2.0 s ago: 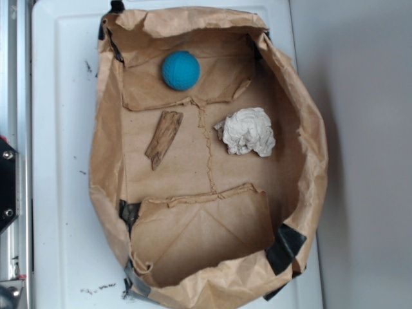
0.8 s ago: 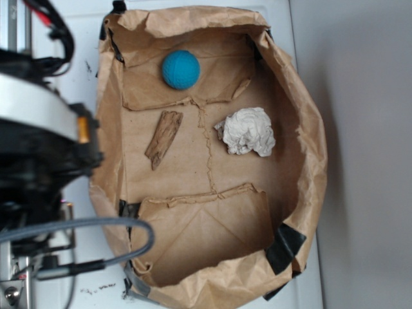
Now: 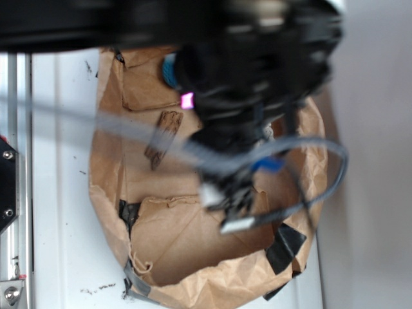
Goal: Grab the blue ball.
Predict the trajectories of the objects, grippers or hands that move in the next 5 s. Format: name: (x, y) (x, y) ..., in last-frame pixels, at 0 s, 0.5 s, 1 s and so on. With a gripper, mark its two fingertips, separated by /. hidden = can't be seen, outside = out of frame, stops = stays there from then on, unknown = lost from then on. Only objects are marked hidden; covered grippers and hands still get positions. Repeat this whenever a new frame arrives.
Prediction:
blue ball: (180, 70) (180, 70) (180, 70) hidden hidden hidden (182, 69) (182, 69) hidden (194, 62) hidden
robot's right gripper: (180, 117)/(197, 205) (206, 101)/(225, 178) (206, 101)/(225, 177) (168, 84)/(170, 150) (165, 72)/(165, 135) (171, 74)/(163, 135) (175, 80)/(145, 133) (177, 69)/(146, 119) (192, 56)/(163, 106) (197, 52)/(170, 101) (200, 60)/(180, 99)

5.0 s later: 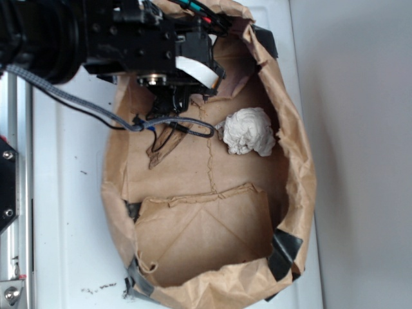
robot's right gripper: (200, 60)/(180, 99) (199, 67)/(185, 94) (187, 81)/(176, 103) (170, 96)/(160, 111) (172, 91)/(162, 108) (185, 94)/(172, 118) (200, 78)/(173, 127) (202, 69)/(177, 118) (198, 69)/(170, 116) (190, 53)/(163, 100) (196, 46)/(172, 94)

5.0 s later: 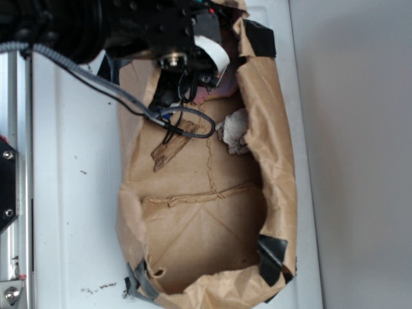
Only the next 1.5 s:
robot's right gripper: (196, 46)/(172, 94) (200, 56)/(183, 92) (198, 66)/(185, 93) (195, 83)/(183, 108)

